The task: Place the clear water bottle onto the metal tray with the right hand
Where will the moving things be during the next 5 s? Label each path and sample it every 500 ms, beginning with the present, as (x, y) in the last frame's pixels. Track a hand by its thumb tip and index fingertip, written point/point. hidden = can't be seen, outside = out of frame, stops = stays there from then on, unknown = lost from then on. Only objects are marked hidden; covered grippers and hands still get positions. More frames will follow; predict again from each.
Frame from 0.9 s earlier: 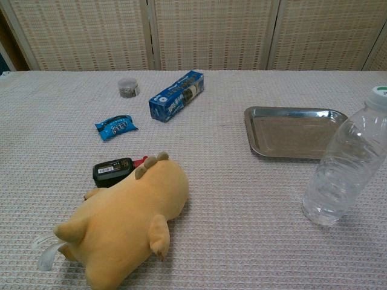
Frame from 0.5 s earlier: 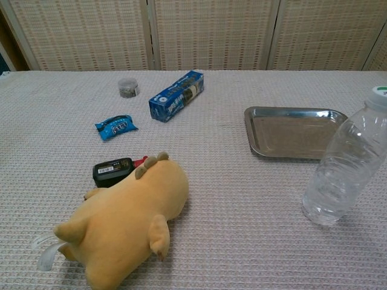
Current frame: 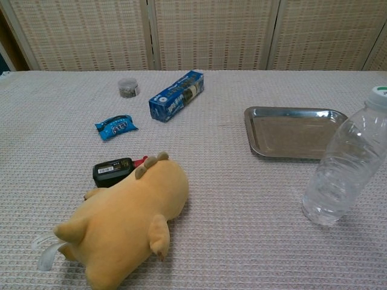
clear water bottle: (347, 163) (347, 163) (347, 138) (353, 96) (356, 74) (338, 66) (345, 55) (360, 24) (378, 19) (371, 44) (366, 29)
right hand: outside (386, 168)/(332, 98) (372, 140)/(336, 92) (364, 98)/(346, 64) (359, 82)/(345, 46) (370, 52)/(348, 25) (379, 35)/(358, 22) outside outside (380, 44)/(377, 8) outside

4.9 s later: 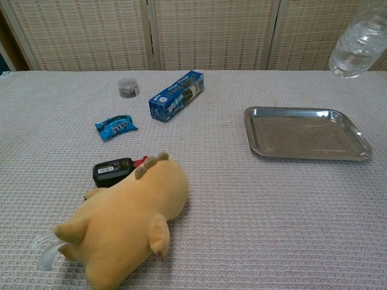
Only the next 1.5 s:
clear water bottle: (369, 25) (350, 54) (342, 74) (340, 87)
right hand: outside (356, 54)/(353, 30) (352, 65)/(349, 43) (348, 78)/(343, 51)

